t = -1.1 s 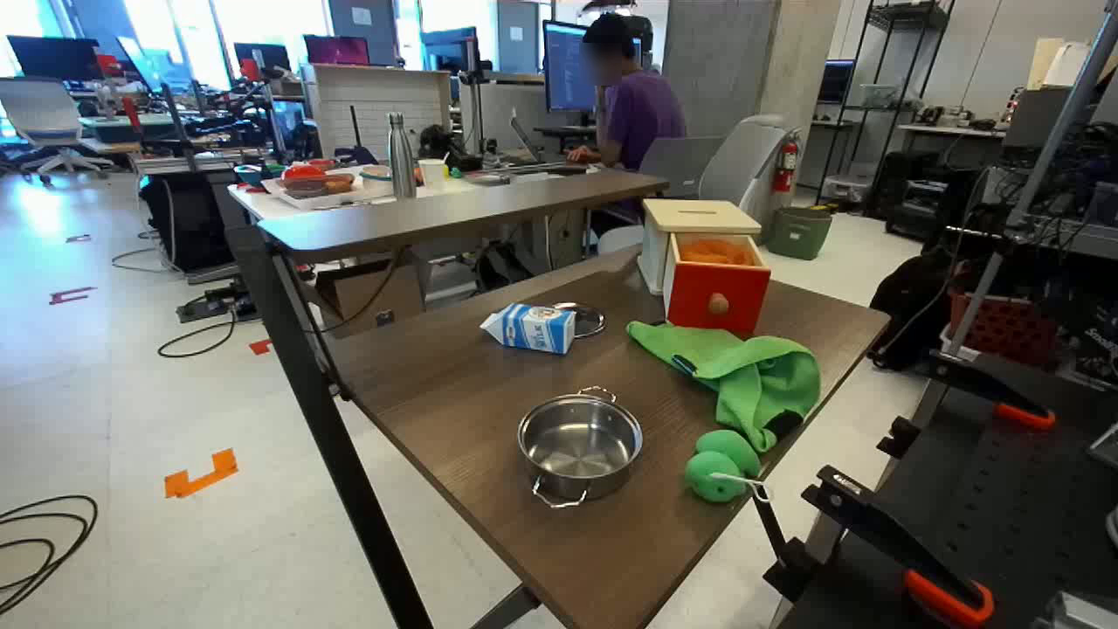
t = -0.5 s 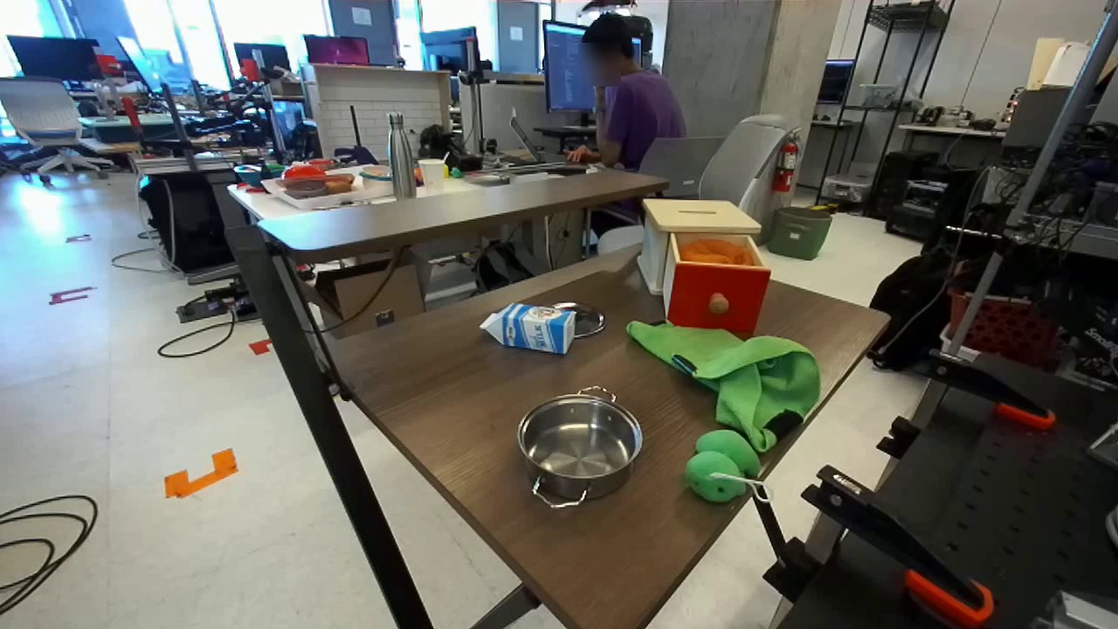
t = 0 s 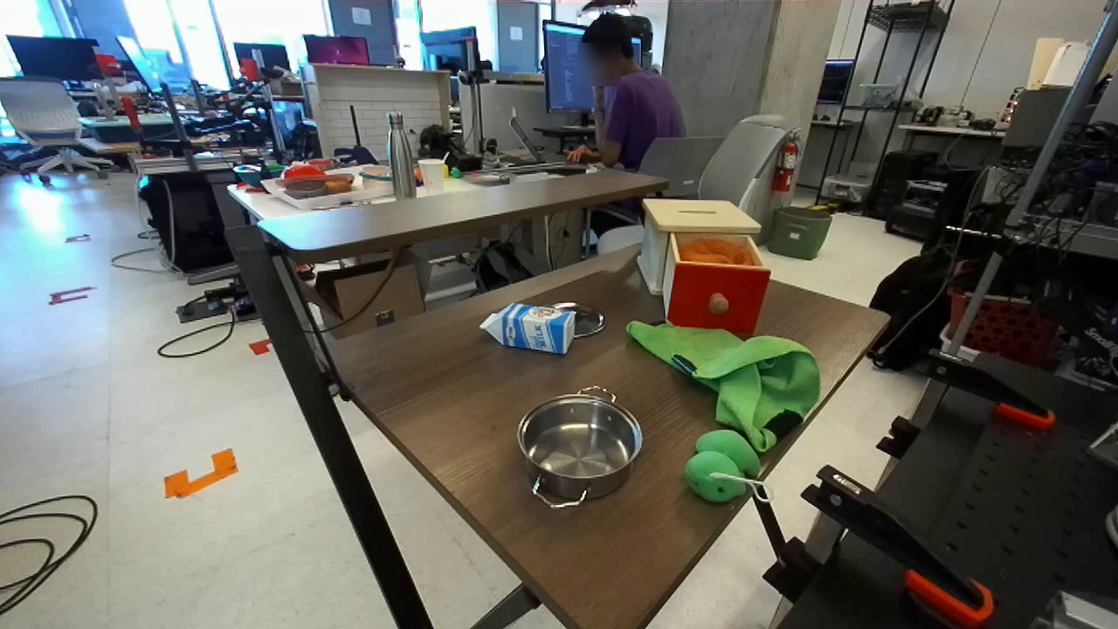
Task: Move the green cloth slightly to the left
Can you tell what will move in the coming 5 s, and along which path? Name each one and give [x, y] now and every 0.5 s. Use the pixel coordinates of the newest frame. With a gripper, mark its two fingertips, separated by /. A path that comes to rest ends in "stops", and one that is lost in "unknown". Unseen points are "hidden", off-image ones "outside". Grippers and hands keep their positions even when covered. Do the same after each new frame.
green cloth: [744, 374] [744, 374] [744, 374] [744, 374] [744, 374] [744, 374] [744, 374] [743, 374] [725, 371] [694, 360] [659, 343]
gripper: outside [810, 120]/[734, 115] [744, 218]/[667, 225] [746, 269]/[671, 282] [742, 303]/[671, 317] [726, 329]/[657, 345] [710, 346]/[662, 358] [688, 360]/[679, 362] [676, 351]/[673, 352] [644, 304]/[641, 304] [625, 267]/[622, 267]

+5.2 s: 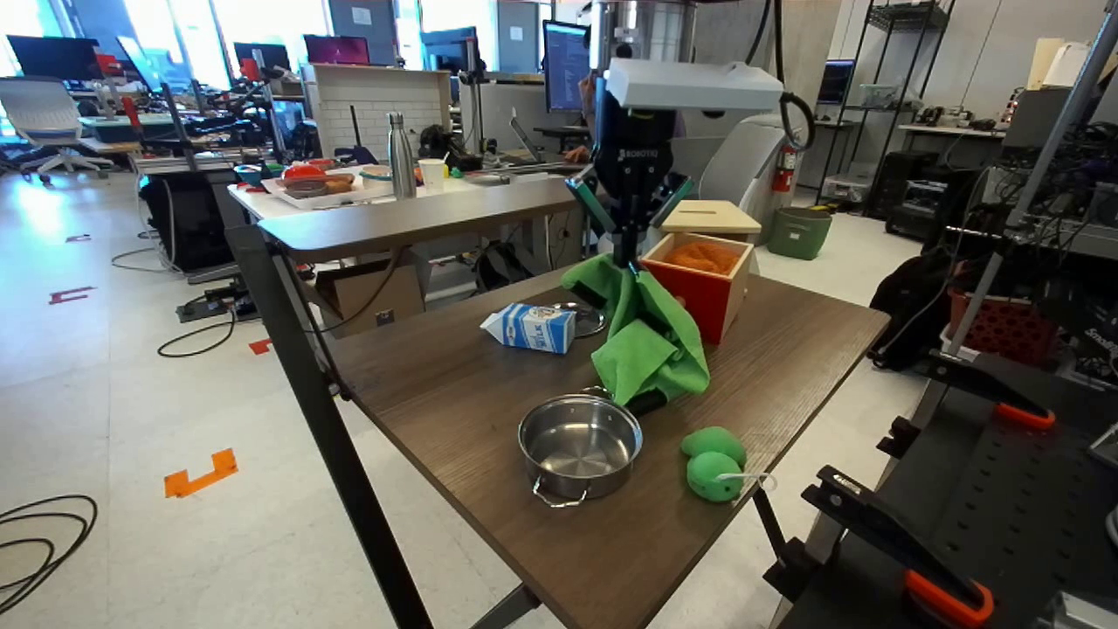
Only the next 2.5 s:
green cloth: [645, 335] [653, 329] [678, 351] [698, 388] stops
gripper: [626, 265]/[623, 265] [630, 237]/[627, 237] [668, 280]/[666, 281] [702, 353]/[700, 355] [720, 354]/[699, 370] [723, 305]/[674, 336]

